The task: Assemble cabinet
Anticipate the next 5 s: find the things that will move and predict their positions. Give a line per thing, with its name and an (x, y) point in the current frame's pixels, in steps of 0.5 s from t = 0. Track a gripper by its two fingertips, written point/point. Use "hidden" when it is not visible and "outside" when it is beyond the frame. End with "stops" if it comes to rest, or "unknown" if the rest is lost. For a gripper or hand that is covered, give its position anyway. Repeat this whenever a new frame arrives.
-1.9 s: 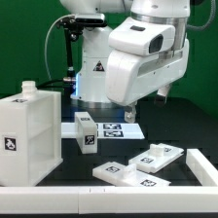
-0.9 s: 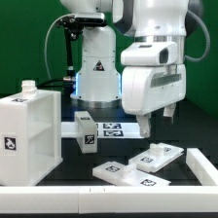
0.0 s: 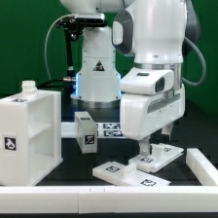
white cabinet door with handle: (156, 158) (158, 153) (158, 146) (157, 138) (162, 139) (165, 141) stops
white robot gripper: (146, 155)/(166, 141) (152, 149)/(163, 140) (155, 140)/(161, 136) (154, 133)/(161, 129) (159, 134)/(165, 130) (162, 135)/(168, 131) (147, 130)/(162, 119) (142, 127)/(161, 114) (133, 132)/(155, 117) (130, 139)/(156, 123) (121, 147)/(153, 130)

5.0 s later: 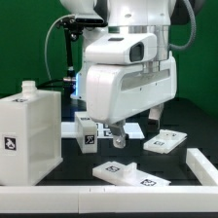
white cabinet door with handle: (131, 177) (131, 177) (131, 177) (129, 177) (134, 163) (143, 141) (138, 127) (134, 126) (123, 135) stops
white robot gripper: (121, 147)/(153, 130) (113, 158)/(149, 139) (110, 183)/(147, 159) (117, 182)/(141, 167) (127, 164)/(143, 157) (136, 139)/(151, 134) (130, 124)/(146, 121) (125, 123)/(141, 122) (114, 133)/(129, 131) (104, 123)/(135, 121) (98, 116)/(139, 113)

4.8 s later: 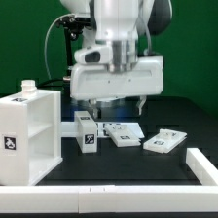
white robot gripper: (98, 118)/(139, 115) (98, 112)/(140, 109) (101, 109)/(142, 105) (107, 106)/(145, 102) (111, 105)/(145, 99) (109, 109)/(136, 100) (106, 112)/(126, 99) (97, 112)/(113, 99) (86, 113)/(101, 101) (82, 119)/(99, 103) (90, 124)/(100, 109)

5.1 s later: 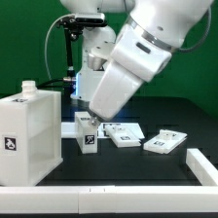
white robot gripper: (92, 125)/(100, 111) (78, 132)/(88, 117) (65, 136)/(77, 120) (61, 130)/(73, 115) (59, 133)/(71, 117) (56, 130)/(72, 115) (56, 129)/(72, 114) (55, 129)/(68, 112) (50, 129)/(64, 113) stops

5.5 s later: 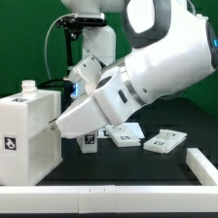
white cabinet body with shelf: (28, 136) (28, 136) (28, 136) (28, 136) (28, 136) (28, 136) (36, 133) (35, 132) (46, 121) (61, 112) (67, 118)
white robot gripper: (49, 129)/(65, 113) (48, 127)/(65, 112) (47, 125)/(65, 111) (47, 123)/(64, 109) (38, 123)/(58, 109) (40, 123)/(56, 111) (47, 119)/(52, 114) (46, 117)/(53, 113) (64, 100)/(72, 97) (79, 97)/(88, 94) (87, 100)/(96, 98)

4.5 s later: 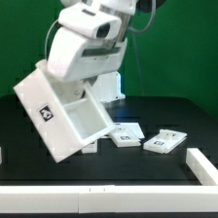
white cabinet body with shelf: (61, 112) (67, 118) (65, 127) (55, 131) (83, 153) (89, 156) (119, 164) (126, 168) (127, 168) (130, 168) (133, 168)
white robot gripper: (79, 97)/(88, 94) (87, 100)/(96, 98) (86, 112)/(95, 111) (77, 119)/(87, 119) (105, 136)/(116, 135) (113, 140)/(126, 139) (142, 150)/(154, 148) (147, 155)/(171, 154) (136, 157)/(184, 155) (140, 157)/(181, 155) (149, 157)/(175, 155)

